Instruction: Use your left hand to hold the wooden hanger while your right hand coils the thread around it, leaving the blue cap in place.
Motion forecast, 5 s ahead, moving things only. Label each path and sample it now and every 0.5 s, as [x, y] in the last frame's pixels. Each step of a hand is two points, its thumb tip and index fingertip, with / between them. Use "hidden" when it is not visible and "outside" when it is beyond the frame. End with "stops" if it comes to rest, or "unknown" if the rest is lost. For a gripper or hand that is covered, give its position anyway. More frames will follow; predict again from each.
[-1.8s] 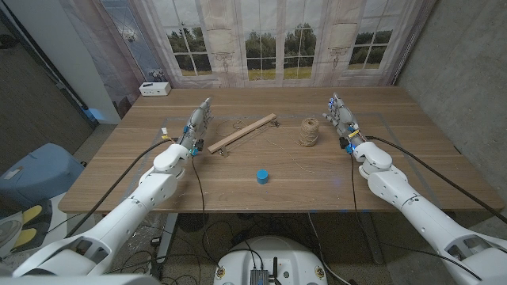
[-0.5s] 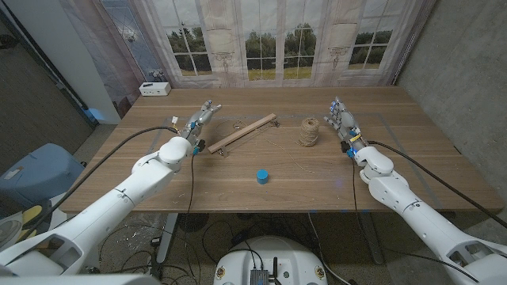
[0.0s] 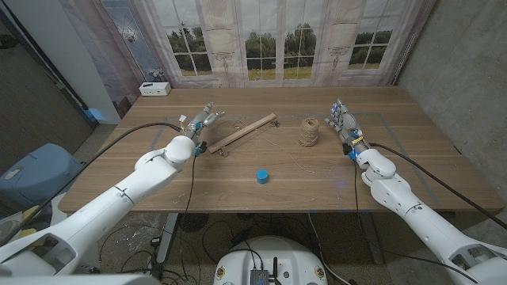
left robot hand: [224, 112]/[213, 103] [225, 117]/[216, 108] [226, 122]/[218, 114] [228, 126]/[220, 117] [229, 128]/[222, 119] [230, 131]/[223, 122] [231, 133]/[224, 125] [231, 135]/[224, 127] stops
right robot hand: [326, 120]/[334, 105] [327, 122]/[335, 107] [329, 123]/[337, 109] [330, 124]/[338, 110] [331, 125]/[339, 110] [332, 124]/[340, 109] [333, 124]/[341, 109] [334, 124]/[343, 109] [335, 124]/[344, 110] stops

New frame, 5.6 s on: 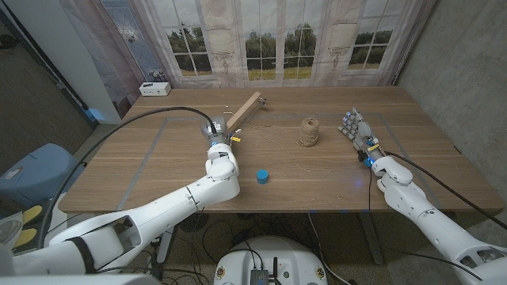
wooden clip hanger: [238, 120] [236, 112] [234, 107] [232, 107] [230, 106] [227, 106] [226, 106] [225, 106] [225, 105] [227, 103] [230, 100]
left robot hand: [227, 134]/[224, 123] [223, 127]/[220, 117] [219, 123]/[215, 113] [215, 122]/[212, 112] [211, 121]/[209, 112] [209, 121]/[206, 112] [207, 122]/[204, 112] [207, 122]/[204, 112] [207, 121]/[204, 112] [209, 118]/[207, 109] [211, 115]/[209, 106]
right robot hand: [338, 127]/[347, 113] [335, 129]/[342, 114] [331, 130]/[333, 113] [322, 126]/[318, 111] [310, 121]/[307, 111] [296, 121]/[304, 112] [297, 130]/[304, 113] [300, 131]/[303, 118] [300, 135]/[305, 120] [303, 131]/[309, 118] [307, 127]/[313, 116]

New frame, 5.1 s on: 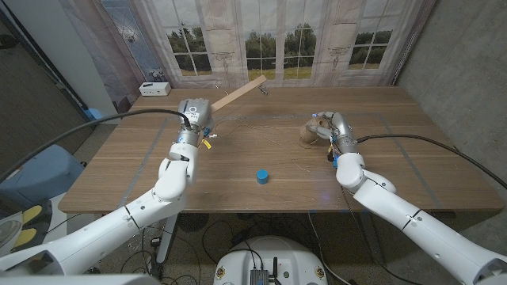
wooden clip hanger: [231, 100] [234, 97] [240, 95] [250, 96] [261, 98] [272, 101] [278, 103] [283, 105] [287, 107] [288, 105] [288, 101]
spool of brown twine: [310, 131] [305, 117] [304, 101] [305, 92] [302, 85] [298, 77] [300, 67] [305, 56] [310, 46] [322, 47] [334, 57]
left robot hand: [212, 114]/[209, 105] [214, 109]/[212, 101] [219, 105]/[217, 96] [228, 101]/[226, 92] [238, 100]/[238, 92] [247, 101]/[249, 92] [251, 103]/[255, 94] [253, 105]/[256, 97] [255, 107]/[258, 99] [253, 106]/[257, 97] [252, 102]/[256, 93]
right robot hand: [307, 127]/[314, 116] [305, 115]/[311, 103] [307, 100]/[312, 86] [310, 91]/[314, 75] [307, 84]/[310, 67] [304, 76]/[304, 57] [305, 65]/[306, 47] [311, 53]/[313, 37] [317, 42]/[319, 27] [329, 43]/[332, 30] [340, 52]/[345, 42]

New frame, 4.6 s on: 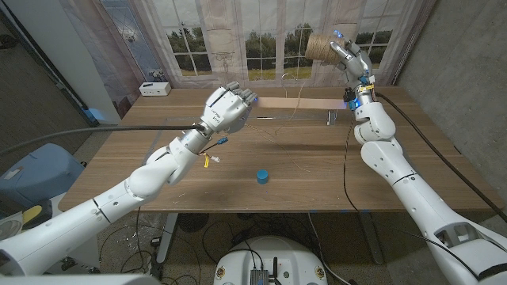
wooden clip hanger: [288, 105] [288, 100] [285, 91] [278, 80] [270, 72] [261, 67] [255, 67] [256, 71] [260, 77] [265, 85] [270, 93]
spool of brown twine: [325, 48] [335, 59] [339, 76] [335, 93] [328, 104] [327, 111] [328, 118] [323, 117] [316, 109] [310, 96] [305, 83]
left robot hand: [253, 105]/[257, 97] [251, 101]/[255, 92] [248, 93]/[252, 84] [243, 84]/[247, 75] [238, 79]/[241, 70] [232, 76]/[233, 67] [227, 76]/[227, 67] [228, 79]/[229, 69] [233, 84]/[234, 75] [238, 91]/[240, 82] [243, 97]/[246, 90]
right robot hand: [331, 44]/[335, 32] [341, 54]/[345, 45] [344, 70]/[347, 61] [341, 88]/[345, 79] [335, 100]/[339, 92] [333, 109]/[338, 101] [336, 116]/[341, 107] [333, 115]/[335, 104] [326, 107]/[327, 93] [320, 94]/[319, 78] [313, 81]/[312, 63]

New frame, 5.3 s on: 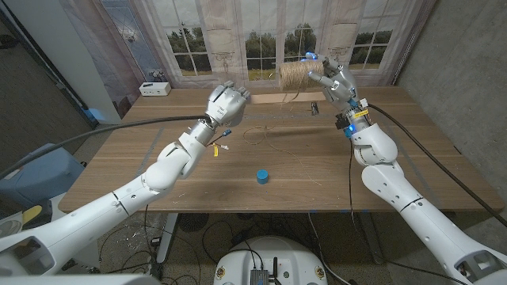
wooden clip hanger: [273, 98] [277, 105] [282, 108] [284, 107] [284, 101] [279, 87] [272, 77] [266, 71] [265, 70] [265, 73] [265, 76]
spool of brown twine: [301, 75] [306, 59] [311, 44] [318, 37] [325, 42] [330, 56] [330, 75] [330, 94] [325, 106] [317, 109] [309, 111]
left robot hand: [246, 101]/[250, 94] [250, 107]/[253, 99] [253, 109]/[256, 102] [252, 108]/[255, 101] [249, 105]/[253, 95] [242, 96]/[246, 86] [236, 89]/[238, 78] stops
right robot hand: [309, 74]/[307, 55] [313, 55]/[312, 38] [316, 40]/[318, 24] [322, 31]/[323, 18] [328, 35]/[331, 25] [334, 49]/[337, 42] [337, 70]/[341, 63] [336, 88]/[340, 81] [331, 102]/[334, 95] [324, 106]/[325, 97] [317, 108]/[315, 97]

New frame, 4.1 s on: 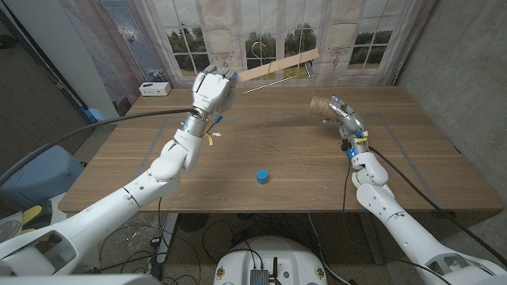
wooden clip hanger: [265, 70] [265, 73] [265, 77] [265, 81] [265, 88] [265, 94] [267, 98] [267, 101] [266, 104] [264, 108] [260, 113]
spool of brown twine: [324, 108] [315, 109] [307, 111] [302, 108] [304, 95] [305, 83] [308, 71] [308, 62] [306, 64] [305, 74] [309, 86]
left robot hand: [234, 82]/[236, 74] [235, 84]/[237, 75] [236, 86]/[238, 77] [237, 89]/[239, 81] [239, 94]/[241, 86] [241, 100]/[243, 92] [241, 103]/[244, 95] [241, 106]/[243, 98] [239, 109]/[241, 101] [236, 114]/[239, 107] [233, 120]/[236, 112]
right robot hand: [330, 105]/[333, 97] [323, 106]/[323, 97] [315, 108]/[313, 97] [311, 104]/[307, 91] [311, 92]/[307, 79] [312, 80]/[307, 66] [315, 66]/[311, 53] [315, 56]/[312, 44] [310, 58]/[308, 47] [307, 68]/[307, 58] [308, 78]/[310, 69]

